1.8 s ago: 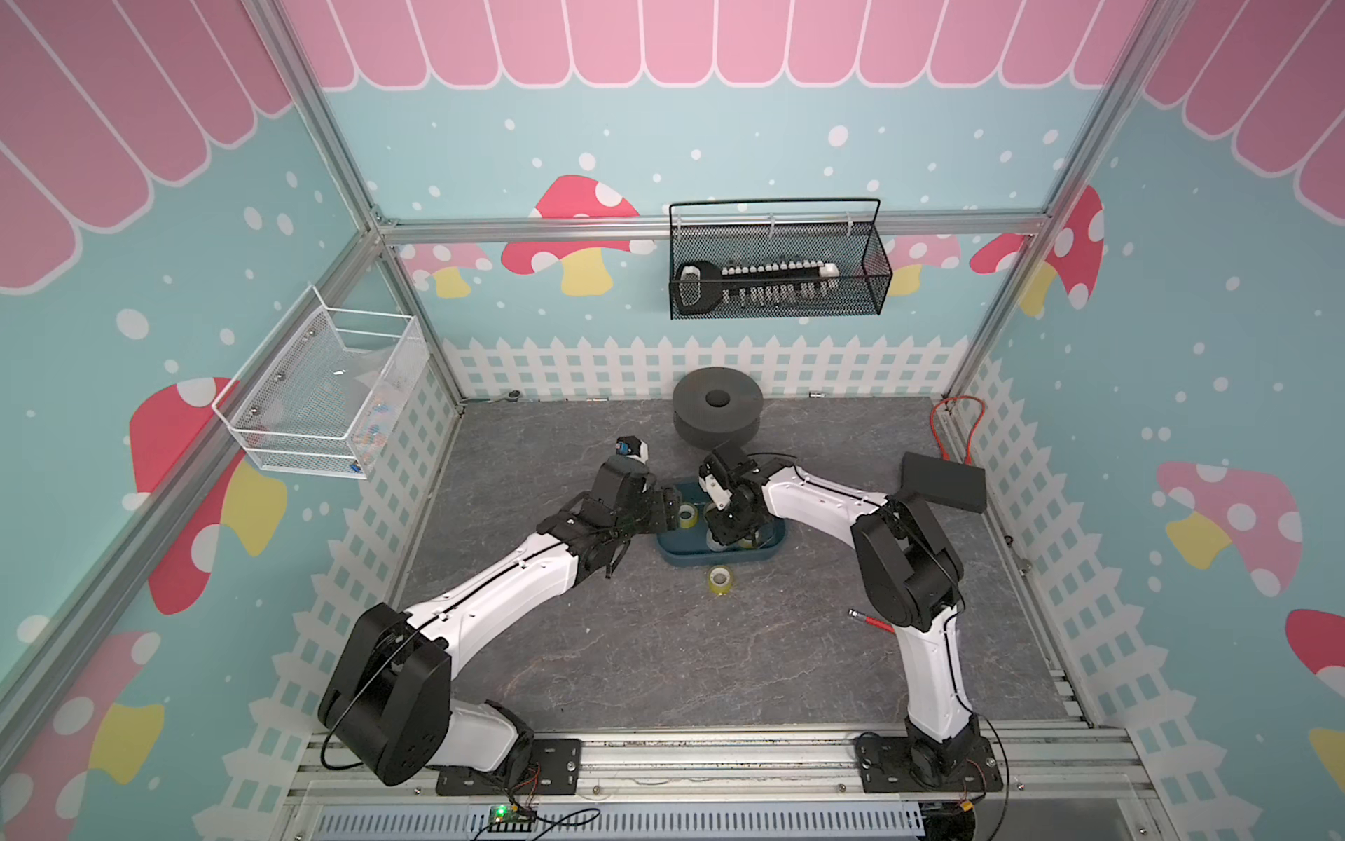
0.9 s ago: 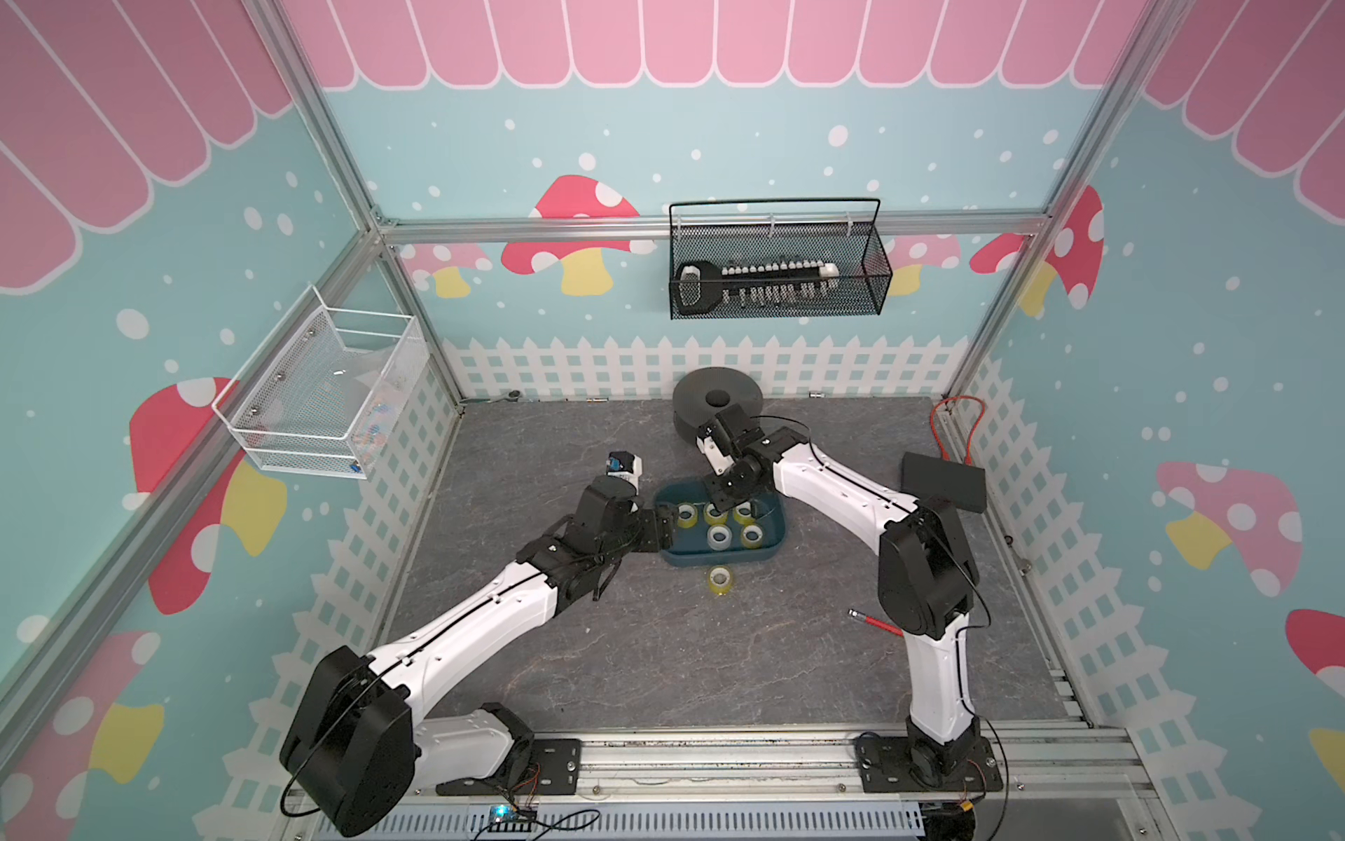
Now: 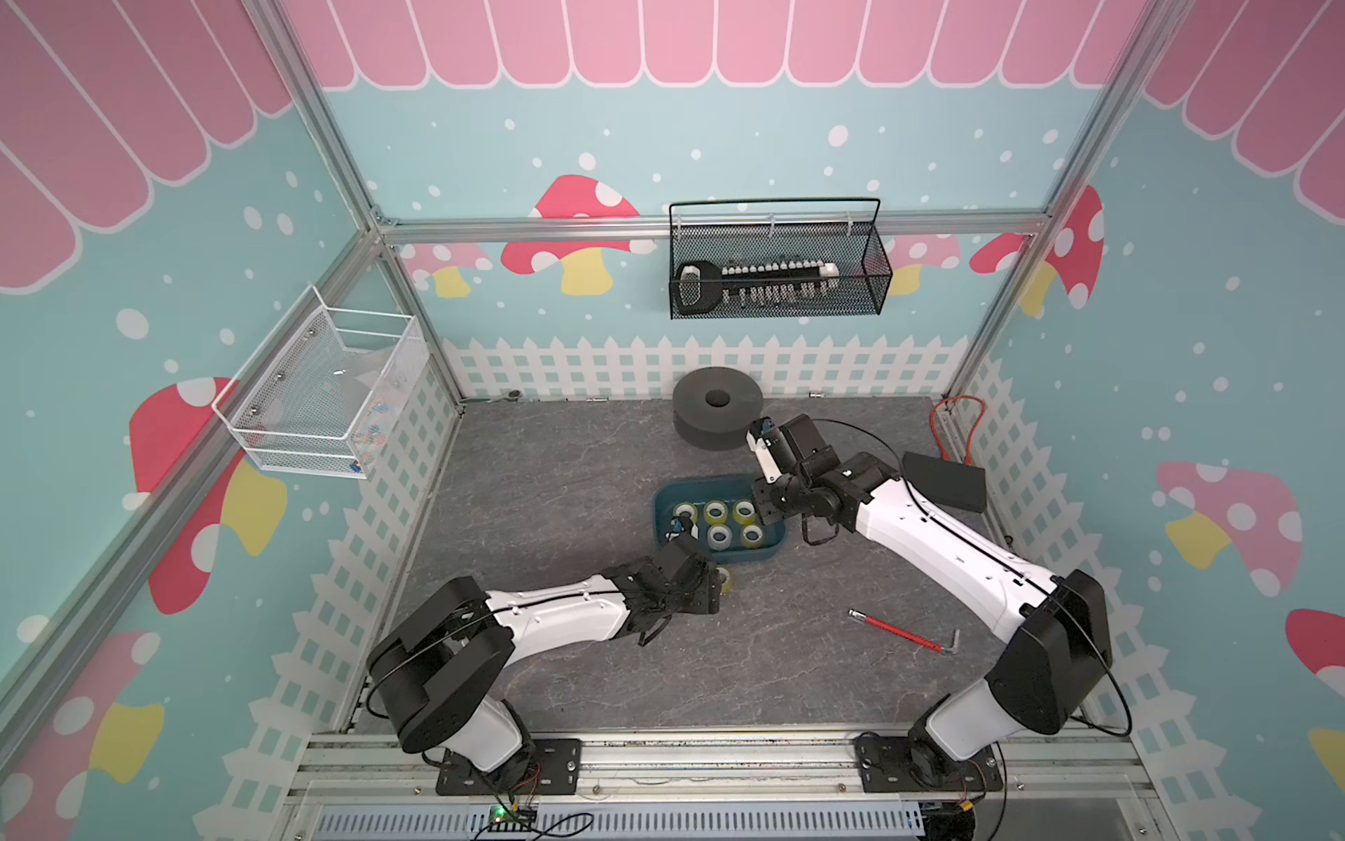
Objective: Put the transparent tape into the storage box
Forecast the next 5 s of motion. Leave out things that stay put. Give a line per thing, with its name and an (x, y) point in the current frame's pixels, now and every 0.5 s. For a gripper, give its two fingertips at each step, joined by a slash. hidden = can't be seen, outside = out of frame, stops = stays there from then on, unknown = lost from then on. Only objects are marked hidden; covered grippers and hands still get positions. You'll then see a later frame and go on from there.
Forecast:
yellowish transparent tape roll: (719, 580) (719, 580) (719, 580) (719, 580) (718, 580) (716, 572) hidden hidden (679, 540) stops
robot's left gripper: (683, 583)/(719, 586) (692, 582)/(726, 584) (694, 580)/(720, 580) (703, 580)/(713, 580) (700, 584)/(701, 584) (705, 573)/(705, 573) (700, 521)/(700, 521) (679, 525)/(679, 525) stops
robot's right gripper: (754, 498)/(772, 492) (764, 503)/(782, 496) (767, 503)/(785, 496) (767, 504)/(785, 497) (767, 506)/(785, 499) (766, 505)/(784, 498) (749, 494)/(783, 482) (746, 484)/(793, 470) stops

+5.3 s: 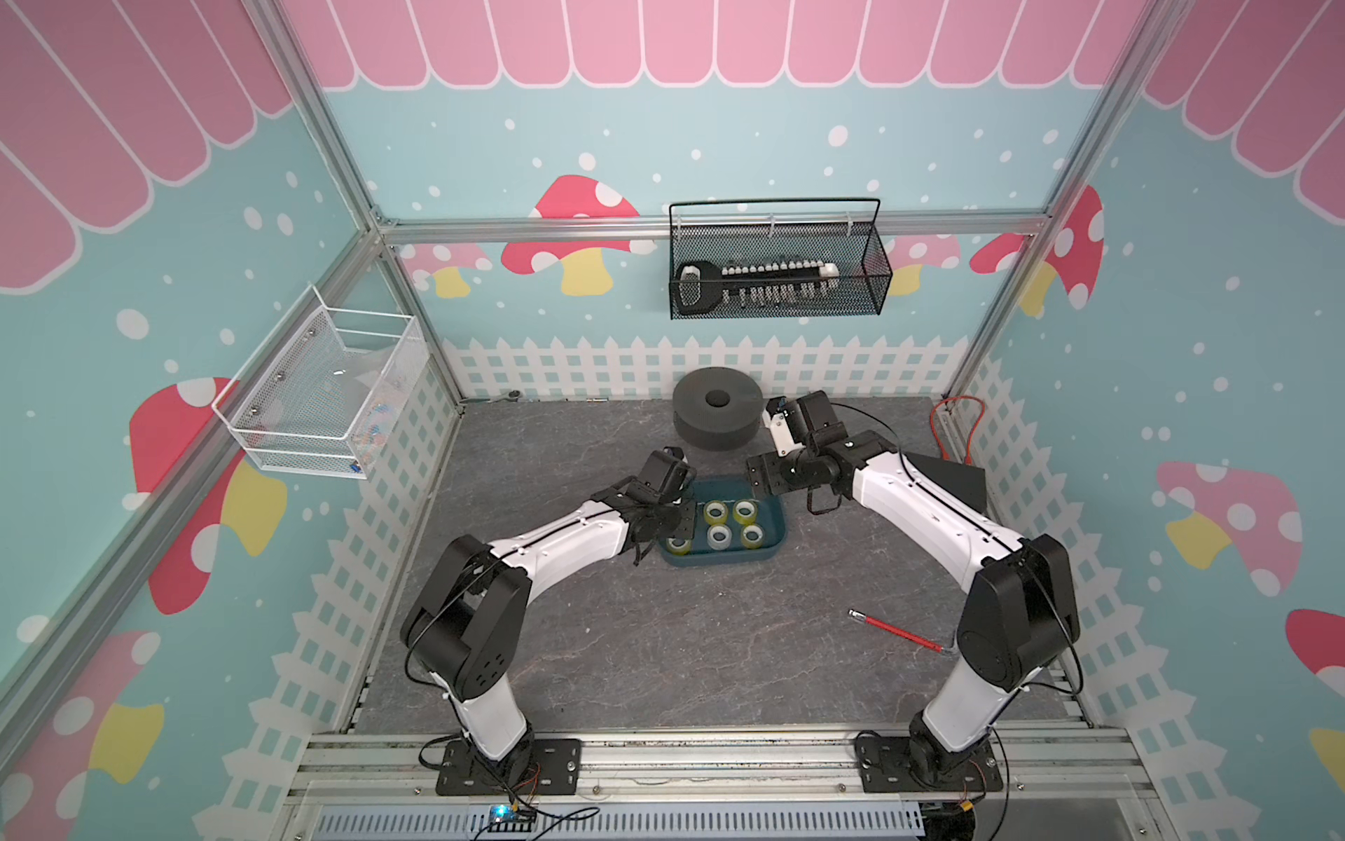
robot's left gripper: (674, 515)/(694, 517) (639, 473)/(689, 476) (566, 473)/(619, 467) (516, 496)/(567, 487) (526, 493)/(575, 491) stops
robot's right gripper: (748, 478)/(795, 466) (756, 458)/(805, 448) (796, 444)/(849, 434) (872, 493)/(925, 496) (878, 498)/(932, 501) (869, 508)/(923, 508) stops

